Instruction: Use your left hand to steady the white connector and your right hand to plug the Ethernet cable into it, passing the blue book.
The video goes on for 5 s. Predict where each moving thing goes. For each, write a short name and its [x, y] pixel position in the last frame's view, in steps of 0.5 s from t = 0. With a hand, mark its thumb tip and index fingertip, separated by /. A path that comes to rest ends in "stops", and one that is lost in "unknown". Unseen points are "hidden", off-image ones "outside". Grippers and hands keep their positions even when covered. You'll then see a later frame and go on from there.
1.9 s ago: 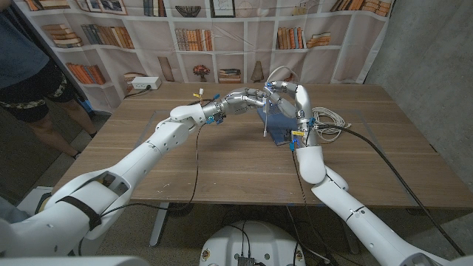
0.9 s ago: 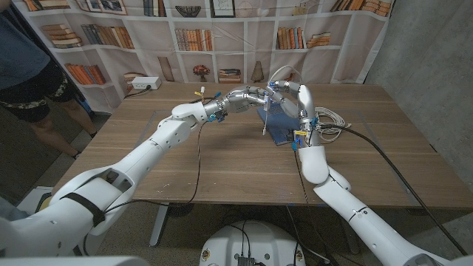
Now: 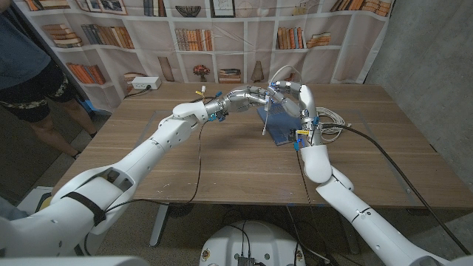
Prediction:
right robot hand: [270, 89]/[272, 84] [269, 89]/[272, 84] [269, 90]/[271, 85] [269, 91]/[271, 86] [268, 92]/[271, 87] [268, 92]/[271, 87] [267, 92]/[270, 86] [267, 92]/[270, 84] [270, 90]/[272, 84] [280, 91]/[278, 86] [292, 90]/[288, 84]

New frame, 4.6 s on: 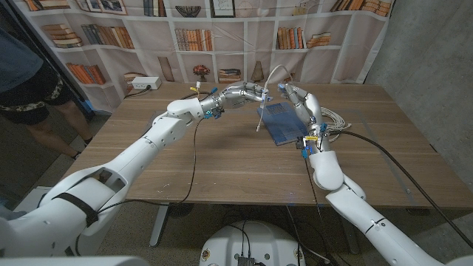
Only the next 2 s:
right robot hand: [283, 92]/[280, 86] [295, 89]/[291, 83] [303, 88]/[300, 81] stops

